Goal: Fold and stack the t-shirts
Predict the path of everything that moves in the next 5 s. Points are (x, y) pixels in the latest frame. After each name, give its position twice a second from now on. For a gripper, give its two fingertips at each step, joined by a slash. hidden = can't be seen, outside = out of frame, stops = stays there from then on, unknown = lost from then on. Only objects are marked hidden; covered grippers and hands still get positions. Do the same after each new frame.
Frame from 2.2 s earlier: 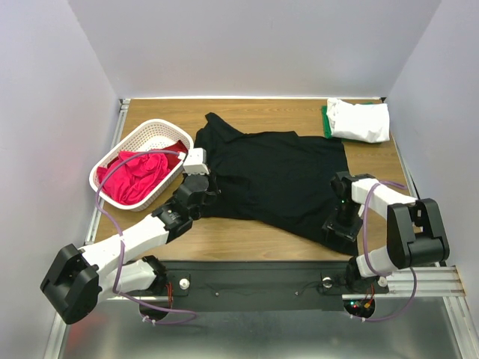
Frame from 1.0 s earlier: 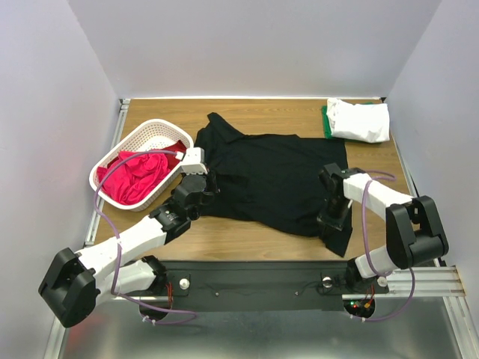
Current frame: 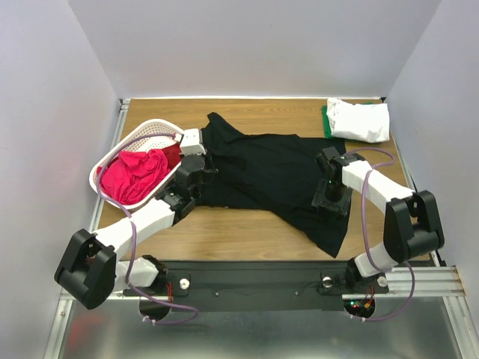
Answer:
black t-shirt: (275, 177) (275, 177) (275, 177) (275, 177) (274, 177) (273, 176) (272, 173) (271, 171) (270, 170) (268, 170) (267, 173)
left gripper: (213, 169)/(216, 171) (213, 169)/(216, 171) (213, 169)/(216, 171) (213, 169)/(216, 171) (213, 169)/(216, 171) (213, 168)/(216, 171) (213, 168)/(216, 170) (212, 166)/(215, 168) (212, 165)/(215, 168) (207, 170)/(210, 172) (199, 190)/(202, 193)
right gripper: (315, 211)/(344, 219) (325, 231)/(350, 237) (315, 241)/(346, 251) (311, 248)/(340, 257) (321, 252)/(329, 255) (322, 247)/(327, 249) (322, 225)/(327, 227) (324, 203)/(328, 206) (329, 196)/(332, 199) (332, 195)/(335, 198) (334, 200)/(337, 203)

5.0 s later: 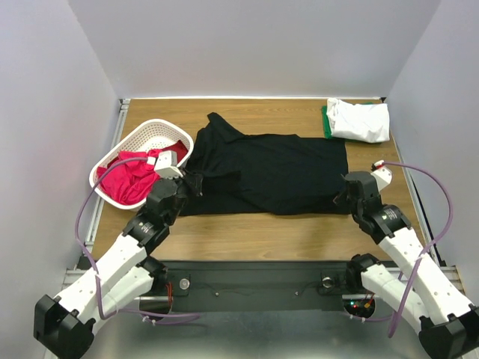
left gripper: (198, 191)/(201, 194) (193, 201)/(196, 204) (185, 207)/(187, 210) (181, 207)/(183, 210) (191, 197)/(194, 200) (201, 187)/(204, 190) (192, 175)/(210, 176) (181, 163)/(216, 162) (175, 161)/(219, 161) (184, 182)/(228, 188) (182, 194)/(228, 200)
right gripper: (335, 200)/(338, 203) (338, 202)/(341, 205) (339, 204)/(342, 207) (340, 205)/(343, 208) (338, 200)/(341, 203) (336, 193)/(339, 196) (332, 185)/(350, 192) (326, 176)/(362, 188) (319, 171)/(358, 183) (301, 188)/(334, 198) (301, 195)/(333, 206)

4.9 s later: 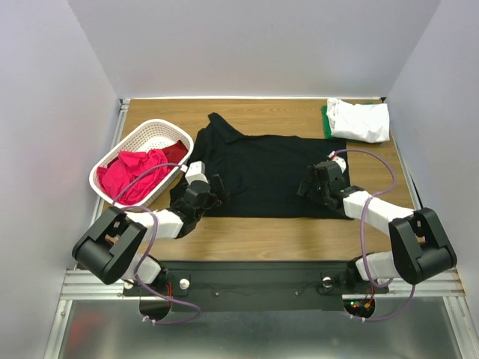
black t-shirt: (266, 176) (268, 186) (270, 196) stops
left gripper: (182, 191)/(228, 197) (183, 200)/(229, 207) (184, 208)/(230, 216) (191, 152)/(231, 154) (196, 135)/(229, 136) (201, 133)/(227, 135) (207, 133)/(223, 134) (213, 132)/(220, 133) (214, 127)/(219, 127) stops
right gripper: (300, 194)/(332, 204) (304, 198)/(334, 209) (307, 203)/(336, 214) (305, 193)/(334, 204) (304, 194)/(333, 205) (304, 199)/(332, 209) (303, 200)/(332, 210) (304, 196)/(333, 205) (310, 172)/(341, 179) (326, 155)/(349, 162) (332, 153)/(347, 159)

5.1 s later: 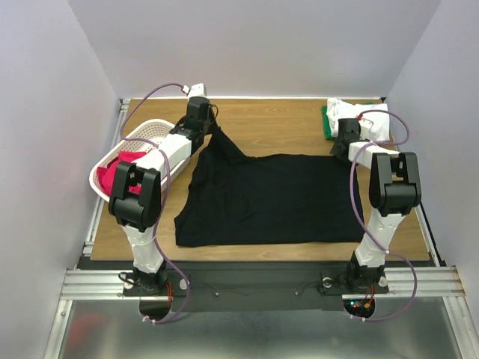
black t-shirt: (270, 197) (270, 197) (270, 197) (271, 201) (270, 208) stops
left gripper: (212, 126)/(216, 126) (212, 126)/(216, 126) (211, 130)/(215, 130) (202, 154)/(205, 154) (196, 176)/(199, 175) (187, 195)/(199, 187) (178, 214)/(200, 196) (190, 202)/(216, 188) (203, 191)/(231, 180) (210, 189)/(239, 181) (216, 190)/(245, 185)
right gripper: (333, 153)/(347, 159) (342, 155)/(347, 157) (344, 157)/(348, 159) (348, 168)/(351, 171) (349, 180)/(352, 182) (350, 181)/(363, 187) (350, 182)/(376, 191) (301, 195)/(318, 191) (253, 208)/(259, 191) (242, 212)/(246, 193) (248, 212)/(251, 194)

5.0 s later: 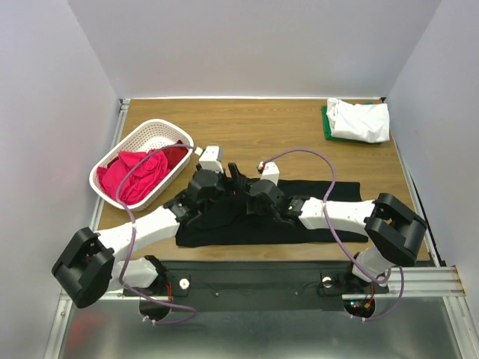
left gripper: (216, 190)/(245, 185) (217, 213)/(241, 209) (228, 213)/(250, 213) (225, 205)/(245, 206) (221, 198)/(240, 199) (218, 192)/(236, 194) (219, 196)/(239, 196) (223, 203)/(244, 205) (224, 203)/(245, 205) (221, 195)/(240, 196) (221, 189)/(237, 189)
right gripper: (248, 212)/(251, 194) (268, 206)/(280, 209) (272, 207)/(284, 210) (272, 207)/(284, 210) (272, 207)/(284, 210) (272, 207)/(284, 210) (272, 209)/(284, 212) (272, 210)/(284, 213) stops

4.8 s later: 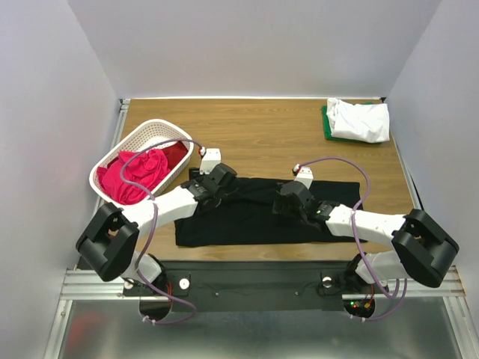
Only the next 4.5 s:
left gripper: (219, 188)/(237, 188) (224, 190)/(238, 191) (229, 193)/(238, 193) (232, 198)/(235, 198) (227, 214)/(230, 213) (229, 229)/(235, 225) (220, 230)/(237, 222) (199, 208)/(230, 200) (188, 193)/(225, 189) (186, 190)/(223, 188)
right gripper: (274, 212)/(286, 215) (274, 213)/(286, 216) (273, 213)/(286, 216) (273, 214)/(286, 217) (273, 214)/(286, 217) (274, 213)/(287, 216) (275, 213)/(290, 216) (274, 210)/(293, 214) (262, 209)/(285, 211) (260, 211)/(282, 213)

